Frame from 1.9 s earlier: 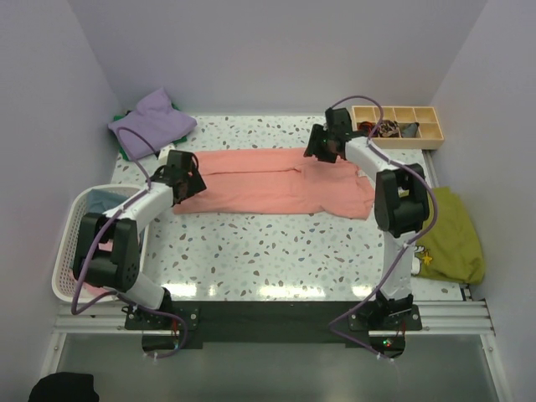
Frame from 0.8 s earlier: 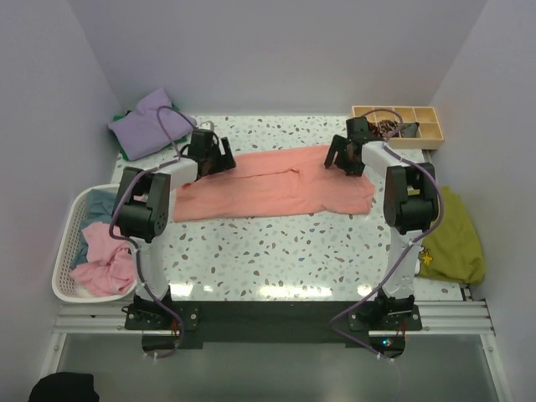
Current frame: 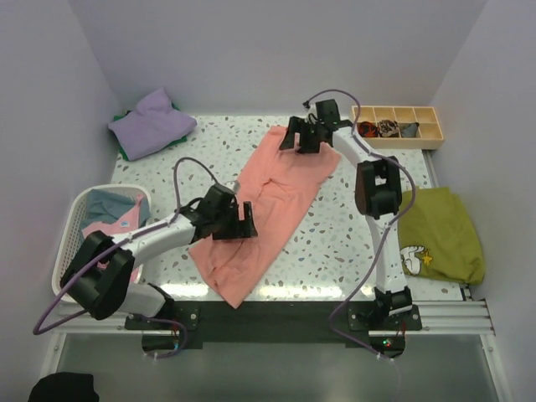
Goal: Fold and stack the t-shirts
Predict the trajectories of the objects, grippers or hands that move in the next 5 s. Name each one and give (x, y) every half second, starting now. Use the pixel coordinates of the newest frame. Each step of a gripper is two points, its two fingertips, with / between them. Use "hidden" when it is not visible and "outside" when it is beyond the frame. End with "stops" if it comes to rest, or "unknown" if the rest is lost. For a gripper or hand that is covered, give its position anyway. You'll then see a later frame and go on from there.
salmon pink t-shirt: (264, 212) (262, 213) (260, 214) (260, 213) (265, 206) (276, 199) stops
robot's left gripper: (234, 234)/(256, 233) (263, 131)/(285, 134) (289, 156)/(302, 160) (287, 154)/(300, 159) (264, 140)/(280, 144) (254, 132)/(273, 135) (258, 179)/(280, 185) (257, 250)/(276, 258) (252, 281)/(273, 290) (248, 271)/(272, 279) (246, 279)/(270, 286)
robot's right gripper: (282, 147)/(299, 150) (310, 146)/(332, 148) (279, 222)/(299, 218) (254, 241)/(274, 237) (270, 217)/(293, 213) (278, 199)/(302, 191) (291, 216)/(315, 210) (290, 224)/(314, 220) (281, 226)/(303, 222) stops

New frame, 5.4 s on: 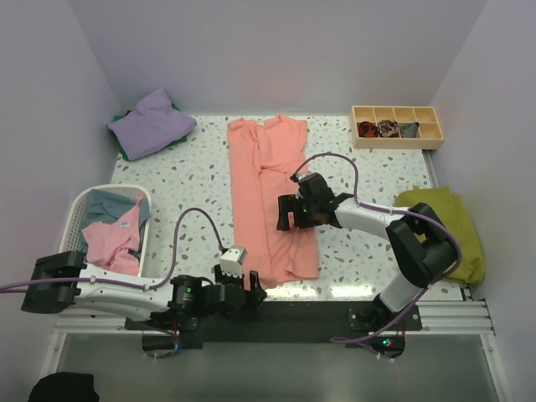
salmon pink t-shirt: (272, 200) (274, 202) (276, 204) (276, 205) (276, 205) (276, 205) (276, 205) (272, 204) (272, 202) (271, 197) (270, 186)
robot's left gripper: (242, 290)/(265, 295) (222, 289)/(249, 294) (230, 274)/(260, 278) (227, 286)/(256, 289) (232, 287)/(260, 288) (249, 286)/(266, 287) (253, 282)/(253, 282) (239, 283)/(248, 283) (244, 284)/(251, 283) (246, 279)/(246, 279) (243, 242)/(243, 242)
robot's right gripper: (279, 227)/(301, 224) (295, 239)/(319, 234) (311, 250)/(336, 247) (317, 268)/(339, 271) (314, 270)/(327, 272) (318, 275)/(329, 277) (320, 280)/(322, 280) (313, 277)/(328, 279) (314, 281)/(322, 282) (309, 261)/(310, 261) (300, 229)/(301, 229)

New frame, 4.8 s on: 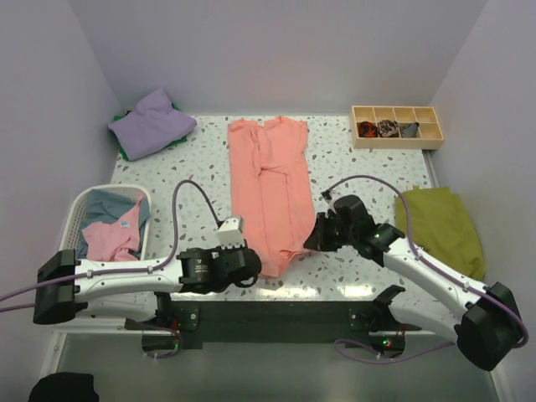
salmon pink t-shirt: (271, 194) (270, 182) (271, 177) stops
robot's left gripper: (252, 262)/(252, 262) (240, 221)/(240, 221) (243, 195)/(245, 194) (222, 189)/(245, 185) (257, 195)/(274, 195) (248, 198)/(266, 199) (236, 192)/(254, 191) (218, 182)/(242, 180) (212, 224)/(234, 222) (226, 224)/(245, 222) (238, 224)/(238, 224)
robot's right gripper: (305, 245)/(306, 245) (293, 209)/(294, 208) (294, 187)/(295, 187) (302, 171)/(320, 171) (284, 190)/(297, 190) (284, 195)/(297, 196) (288, 190)/(303, 190) (300, 178)/(321, 178) (303, 214)/(323, 215) (296, 217)/(313, 220) (299, 220)/(301, 220)

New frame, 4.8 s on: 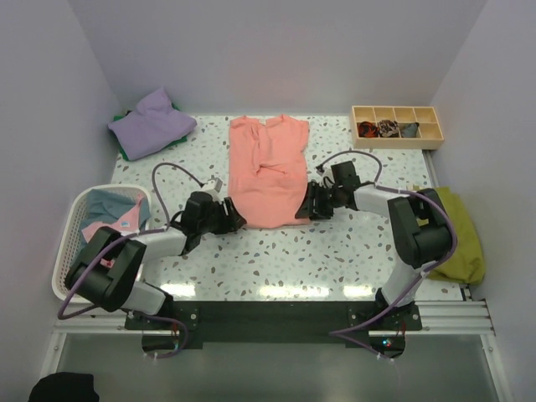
salmon pink t-shirt: (269, 173) (271, 179) (275, 211) (276, 194) (276, 185) (277, 179) stops
robot's left gripper: (233, 223)/(245, 221) (235, 229)/(235, 229) (238, 264)/(238, 264) (238, 224)/(238, 224) (241, 172)/(241, 172) (233, 156)/(244, 154) (230, 128)/(244, 127) (251, 152)/(261, 151) (256, 152)/(266, 151) (252, 135)/(263, 135) (242, 119)/(254, 120)
robot's right gripper: (296, 216)/(305, 219) (303, 227)/(304, 227) (305, 260)/(307, 260) (305, 223)/(306, 223) (300, 176)/(301, 176) (302, 155)/(317, 157) (298, 134)/(314, 136) (278, 155)/(291, 156) (287, 148)/(300, 151) (300, 137)/(313, 140) (297, 135)/(310, 138)

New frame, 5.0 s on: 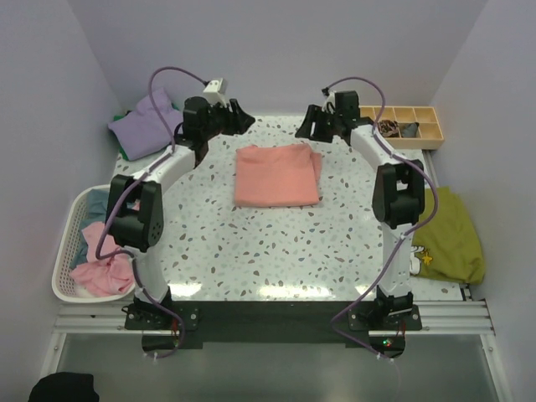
salmon pink t-shirt: (277, 177) (277, 177) (280, 173) (280, 173) (280, 173) (279, 174) (278, 174) (277, 174) (280, 173) (303, 174) (258, 138)
robot's left gripper: (242, 119)/(254, 120) (250, 159)/(259, 159) (243, 154)/(253, 153) (239, 158)/(249, 157) (240, 162)/(250, 162) (242, 169)/(251, 167) (242, 168)/(251, 167) (233, 173)/(244, 172) (246, 171)/(257, 169) (283, 168)/(283, 168) (245, 124)/(245, 124)
robot's right gripper: (296, 136)/(309, 139) (292, 155)/(304, 158) (301, 150)/(318, 154) (306, 151)/(324, 154) (304, 156)/(315, 159) (296, 158)/(296, 159) (301, 148)/(313, 157) (311, 146)/(330, 153) (310, 150)/(329, 157) (309, 154)/(327, 161) (309, 154)/(328, 161)

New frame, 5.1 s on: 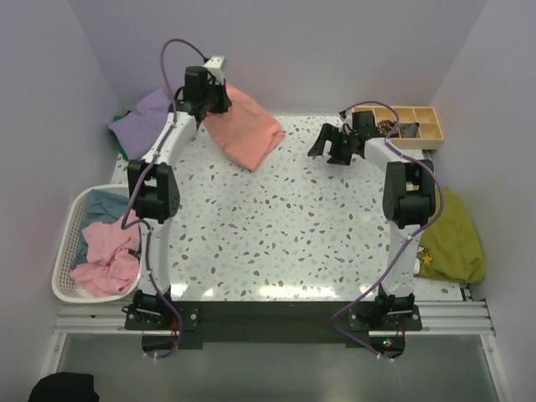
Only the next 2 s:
salmon pink t-shirt: (243, 127) (171, 128) (169, 130) (168, 132) (158, 130)
robot's left gripper: (229, 102)/(229, 102) (141, 113)/(141, 113) (114, 104)/(130, 100) (125, 109)/(152, 103) (228, 148)/(256, 156)
robot's right gripper: (309, 154)/(327, 161) (307, 155)/(326, 162) (306, 157)/(323, 164) (304, 162)/(322, 169) (307, 177)/(333, 176)

